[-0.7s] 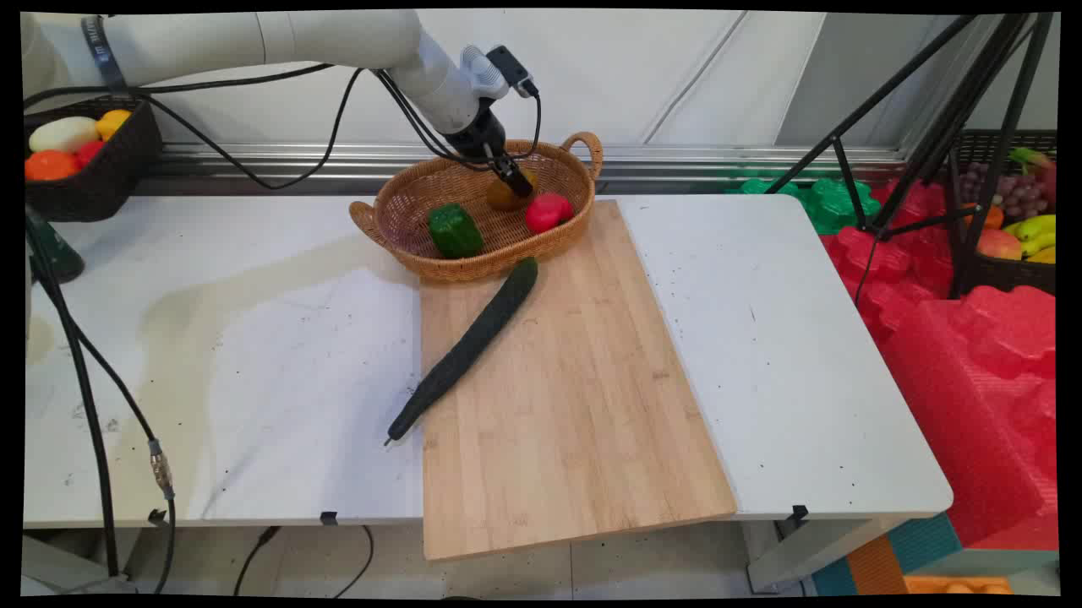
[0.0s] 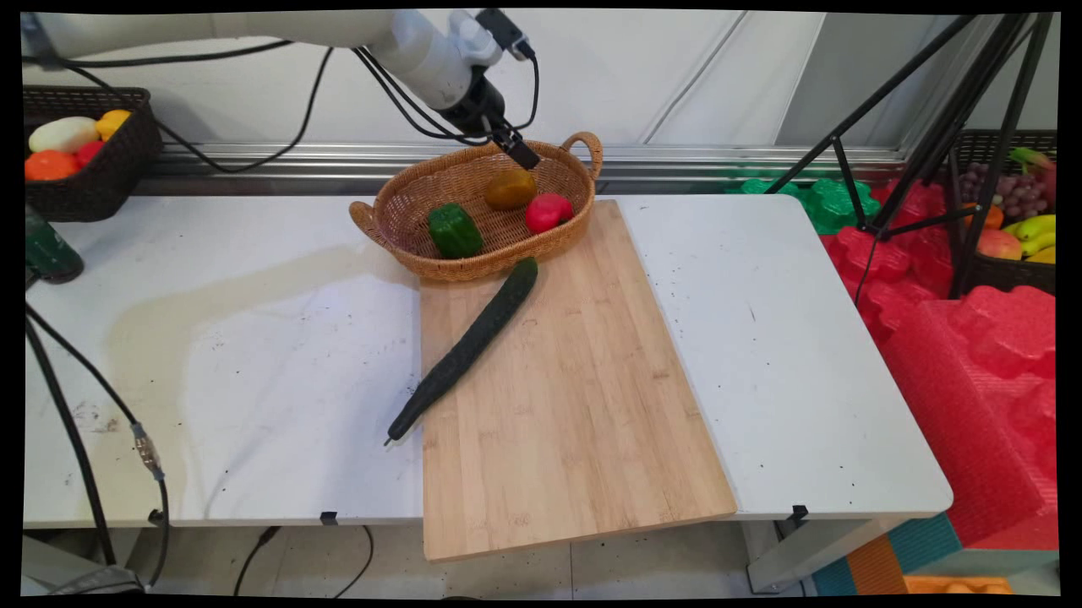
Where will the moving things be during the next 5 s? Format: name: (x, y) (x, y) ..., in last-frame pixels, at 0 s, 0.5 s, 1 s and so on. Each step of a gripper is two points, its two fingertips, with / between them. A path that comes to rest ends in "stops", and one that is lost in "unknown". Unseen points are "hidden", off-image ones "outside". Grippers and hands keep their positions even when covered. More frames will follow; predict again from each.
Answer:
long dark green cucumber: (472, 345) (472, 345) (472, 345) (472, 345) (472, 345) (472, 345) (472, 345) (477, 345) (481, 336) (488, 285) (498, 198)
robot gripper: (527, 169)/(539, 160) (494, 183)/(509, 174) (460, 197)/(479, 187) (431, 220)/(453, 210) (423, 281)/(446, 269) (445, 331)/(462, 318) (470, 362)/(468, 341) (483, 370)/(469, 343) (476, 358)/(466, 334) (471, 312)/(466, 288) (471, 229)/(470, 204)

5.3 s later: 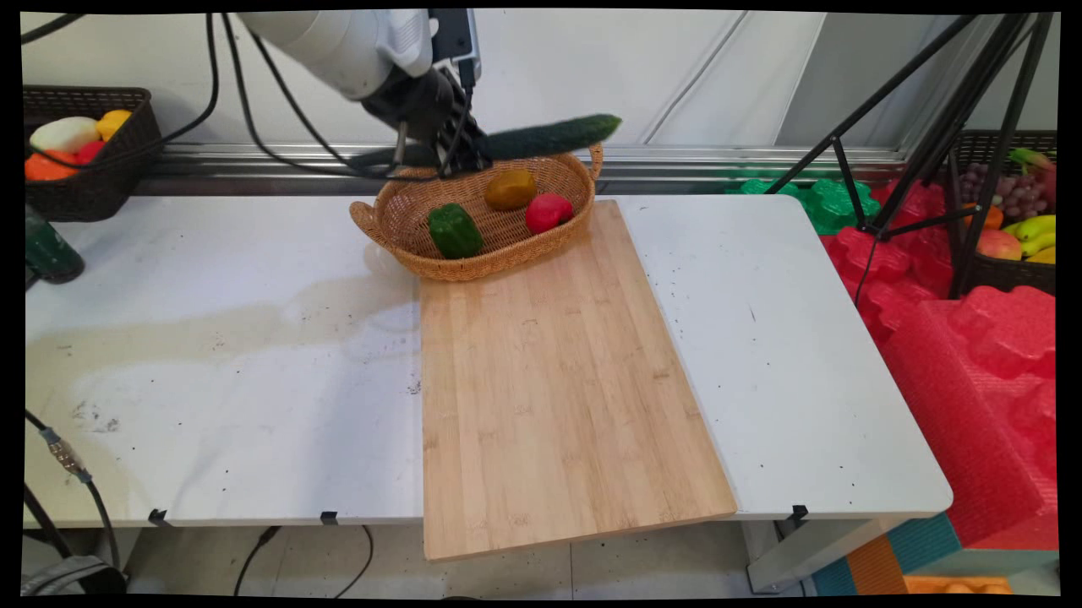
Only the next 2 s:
long dark green cucumber: (494, 145) (483, 126) (472, 139) (468, 166) (467, 193)
robot gripper: (465, 172)/(463, 149) (454, 150)/(457, 128) (445, 159)/(451, 137) (444, 180)/(451, 159) (446, 201)/(453, 181)

